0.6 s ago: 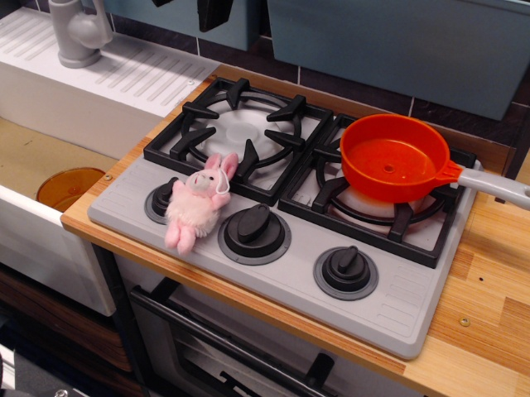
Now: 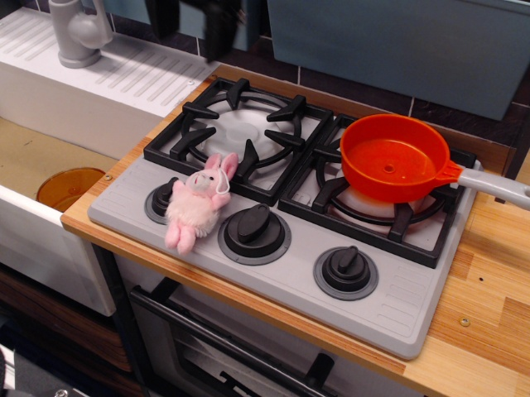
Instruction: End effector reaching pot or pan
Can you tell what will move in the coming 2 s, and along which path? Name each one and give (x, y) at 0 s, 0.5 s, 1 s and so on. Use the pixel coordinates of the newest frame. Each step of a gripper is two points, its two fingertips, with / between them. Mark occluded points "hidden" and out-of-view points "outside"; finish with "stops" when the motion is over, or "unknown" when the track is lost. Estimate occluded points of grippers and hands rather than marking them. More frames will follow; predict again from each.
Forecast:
black robot gripper: (162, 37)/(212, 60) (255, 95)/(311, 124) (306, 125)/(368, 155) (313, 143)/(376, 170) (317, 154)/(381, 179)

